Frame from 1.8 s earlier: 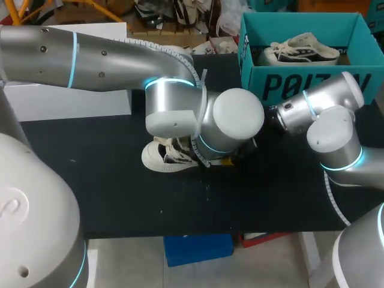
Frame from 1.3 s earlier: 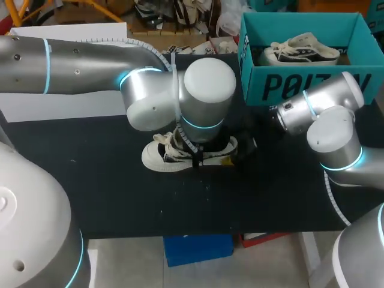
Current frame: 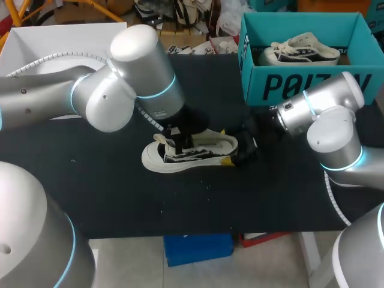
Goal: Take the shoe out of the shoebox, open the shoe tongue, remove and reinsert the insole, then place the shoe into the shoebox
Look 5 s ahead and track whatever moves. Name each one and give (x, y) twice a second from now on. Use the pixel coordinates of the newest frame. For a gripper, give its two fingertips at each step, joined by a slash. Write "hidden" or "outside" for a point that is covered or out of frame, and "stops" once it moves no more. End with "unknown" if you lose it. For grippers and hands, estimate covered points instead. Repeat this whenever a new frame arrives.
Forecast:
robot's left gripper: (195, 151)/(195, 152) (193, 149)/(193, 149) (199, 146)/(199, 147) (210, 142)/(209, 152) (220, 139)/(218, 148) (224, 137)/(223, 145) (225, 137)/(224, 148) (230, 136)/(229, 148) (229, 134)/(229, 146) (226, 139)/(226, 141) (225, 139)/(225, 140)

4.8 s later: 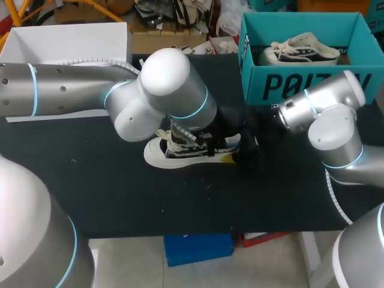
blue and white insole: (199, 148) (199, 147) (201, 145) (205, 141) (214, 128) (211, 118) (212, 110) (215, 100) (215, 93) (212, 81) (209, 71)
robot's left gripper: (226, 140)/(226, 141) (223, 141)/(223, 142) (219, 141)/(219, 142) (223, 135)/(223, 136) (227, 111)/(227, 112) (217, 105)/(217, 106) (211, 92)/(211, 92) (204, 75)/(204, 76) (200, 65)/(200, 66) (192, 48)/(191, 48) (191, 39)/(191, 39)

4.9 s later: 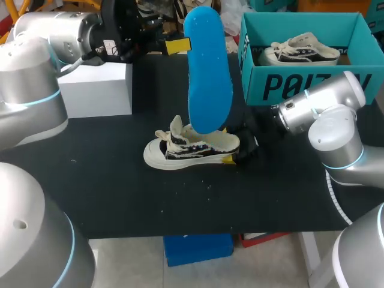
robot's right gripper: (223, 160)/(220, 141) (227, 159)/(222, 137) (237, 150)/(229, 128) (232, 146)/(226, 125) (229, 145)/(222, 123) (225, 146)/(218, 124) (224, 145)/(216, 124) (217, 144)/(209, 122) (222, 147)/(213, 125) (223, 150)/(217, 127) (225, 156)/(219, 133)

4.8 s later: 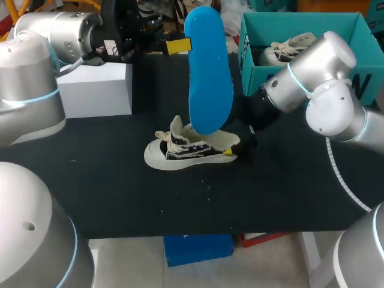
black and white canvas shoe: (191, 147) (191, 147) (191, 147) (191, 147) (191, 147) (191, 147) (191, 147) (191, 147) (192, 146) (192, 145) (195, 140)
robot's right gripper: (225, 154)/(219, 131) (226, 158)/(220, 136) (225, 161)/(220, 139) (226, 162)/(221, 140) (233, 149)/(228, 128) (227, 135)/(220, 114) (216, 134)/(207, 113) (206, 141)/(196, 120) (200, 137)/(196, 128) (198, 132)/(198, 132) (200, 127)/(200, 127)

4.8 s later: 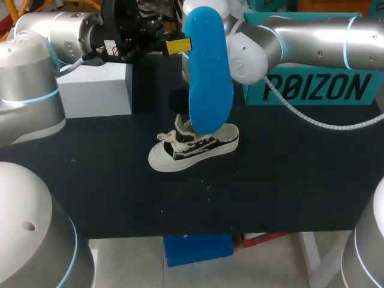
black and white canvas shoe: (193, 145) (198, 133) (203, 121) (204, 115) (201, 122) (203, 127) stops
robot's right gripper: (199, 133)/(198, 132) (212, 115)/(212, 115) (219, 106)/(219, 106) (216, 112)/(216, 112) (214, 121)/(214, 121) (215, 130)/(216, 130) (207, 121)/(228, 124) (209, 108)/(235, 115) (215, 110)/(236, 120) (223, 102)/(235, 117) (228, 95)/(232, 113)

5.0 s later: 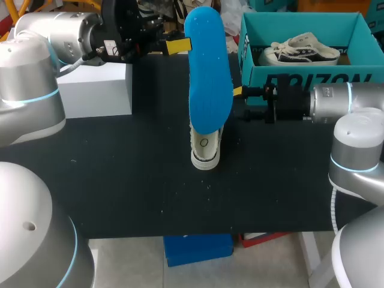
blue and white insole: (209, 71) (210, 70) (210, 68) (211, 65) (216, 74) (214, 90) (210, 107) (207, 119) (204, 127) (207, 137) (210, 147)
robot's left gripper: (192, 38)/(191, 39) (195, 40)/(194, 41) (207, 46)/(207, 47) (210, 49)/(209, 50) (222, 85)/(222, 86) (225, 95)/(224, 96) (222, 133)/(221, 134) (209, 148)/(208, 148) (208, 150)/(207, 151) (212, 165)/(211, 165) (210, 172)/(209, 172)

